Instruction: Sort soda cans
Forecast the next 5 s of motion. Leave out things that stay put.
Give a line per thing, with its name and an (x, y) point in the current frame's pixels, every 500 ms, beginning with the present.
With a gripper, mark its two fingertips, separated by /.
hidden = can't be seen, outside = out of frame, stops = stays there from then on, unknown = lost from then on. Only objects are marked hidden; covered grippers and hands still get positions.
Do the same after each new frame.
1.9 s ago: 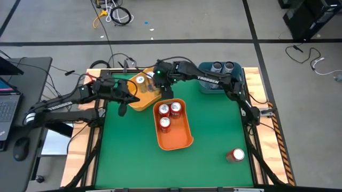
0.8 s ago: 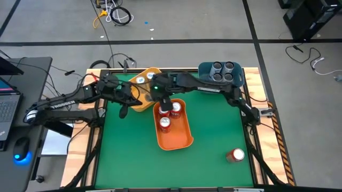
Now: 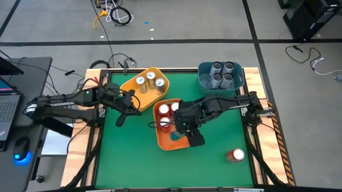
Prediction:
silver and gold soda can: (176, 135) (184, 126) (180, 125) stops
robot's left gripper: (142, 114)/(142, 114) (142, 117)/(142, 117) (144, 118)/(144, 118) (144, 119)/(144, 119) (144, 119)/(144, 119) (146, 118)/(146, 118) (146, 116)/(146, 116) (166, 118)/(166, 118) (178, 117)/(177, 123) (179, 115)/(178, 128) (181, 118)/(180, 132)
robot's right gripper: (186, 134)/(184, 125) (192, 127)/(192, 118) (187, 128)/(186, 119) (185, 131)/(183, 123) (182, 133)/(180, 120) (181, 127)/(179, 114) (183, 110)/(183, 109) (193, 107)/(193, 107) (198, 110)/(198, 110) stops

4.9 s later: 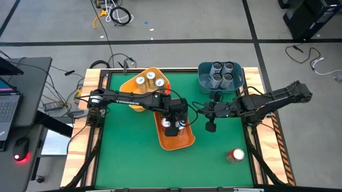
silver and gold soda can: (180, 127) (181, 126) (181, 124) (173, 111) (164, 95) (155, 86) (152, 88) (152, 89) stops
robot's left gripper: (181, 117)/(179, 131) (183, 120)/(180, 133) (183, 121)/(181, 129) (177, 100)/(177, 109) (156, 79)/(158, 87) (149, 83)/(153, 89) (149, 85)/(153, 91) (150, 86)/(154, 92) (148, 85)/(154, 94) (145, 87)/(150, 96) (139, 94)/(143, 103)

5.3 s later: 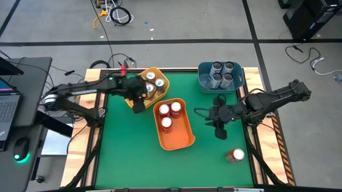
red soda can: (235, 155) (235, 155) (235, 155) hidden hidden (196, 125) (184, 125) (180, 124) stops
robot's left gripper: (141, 95)/(143, 101) (145, 96)/(146, 100) (145, 96)/(146, 101) (145, 96)/(146, 101) (143, 95)/(145, 99) (140, 95)/(140, 96) (139, 95)/(139, 95) (139, 96)/(139, 96) (140, 97)/(140, 97) (144, 93)/(144, 93) (148, 86)/(148, 86)
robot's right gripper: (205, 124)/(205, 121) (228, 148)/(232, 140) (234, 160)/(240, 148) (234, 165)/(237, 152) (233, 151)/(235, 140) (200, 126)/(200, 114) (187, 125)/(184, 115) (185, 126)/(182, 116) (184, 128)/(180, 116) (183, 126)/(181, 118) (174, 91)/(174, 91)

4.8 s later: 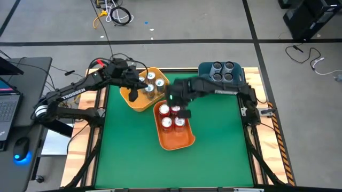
yellow bin with cans: (145, 90) (145, 90) (143, 89) (142, 90) (144, 94) (145, 96) (145, 97) (145, 97) (144, 97) (144, 97) (142, 95)
robot's left gripper: (148, 86)/(148, 87) (146, 80)/(146, 80) (130, 71)/(130, 71) (131, 84)/(131, 84) (120, 95)/(120, 95) (123, 98)/(123, 98) (126, 106)/(126, 106) (132, 87)/(132, 87) (141, 75)/(141, 75) (140, 75)/(140, 75) (133, 76)/(133, 76)
robot's right gripper: (178, 104)/(178, 103) (174, 83)/(174, 83) (167, 83)/(167, 83) (171, 79)/(171, 79) (179, 85)/(179, 85) (177, 99)/(177, 99) (176, 95)/(176, 95) (178, 95)/(178, 95) (179, 95)/(179, 95) (180, 96)/(180, 96) (182, 96)/(182, 96)

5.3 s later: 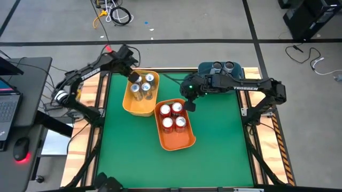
red soda can: (181, 124) (181, 124) (182, 124) (184, 124) (185, 124) (185, 124) (185, 124) (184, 123) (182, 116) (180, 105) (180, 101)
orange tray with red cans: (175, 125) (175, 125) (177, 124) (178, 123) (178, 123) (178, 123) (178, 123) (177, 122) (176, 115) (174, 104) (174, 101)
robot's left gripper: (131, 73)/(131, 73) (139, 81)/(139, 81) (150, 120)/(150, 120) (158, 116)/(158, 116) (159, 106)/(159, 106) (159, 137)/(159, 137) (159, 135)/(159, 135) (159, 147)/(159, 147) (165, 140)/(165, 140) (167, 131)/(167, 131) (167, 123)/(167, 123)
robot's right gripper: (182, 96)/(182, 96) (183, 121)/(183, 121) (187, 129)/(187, 129) (188, 127)/(188, 127) (194, 137)/(194, 137) (198, 147)/(198, 147) (191, 129)/(191, 129) (191, 150)/(191, 150) (186, 141)/(186, 141) (183, 127)/(183, 127) (193, 114)/(193, 114)

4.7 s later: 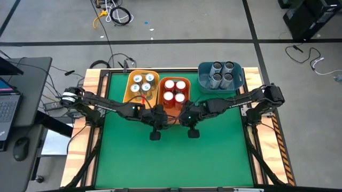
blue bin with silver cans: (221, 78) (221, 78) (221, 78) (221, 78) (221, 78) (220, 78) (220, 78) (220, 79) (217, 82) (214, 86) (211, 92)
robot's left gripper: (168, 126)/(168, 126) (166, 122)/(166, 122) (158, 116)/(158, 116) (155, 115)/(155, 115) stops
robot's right gripper: (182, 124)/(182, 124) (210, 96)/(210, 96) (236, 82)/(236, 82) (241, 93)/(241, 92) (239, 93)/(240, 88) (239, 91)/(239, 87) (239, 90)/(239, 89) (236, 94)/(236, 93) (229, 95)/(229, 95) (219, 105)/(219, 105) (203, 112)/(203, 111)

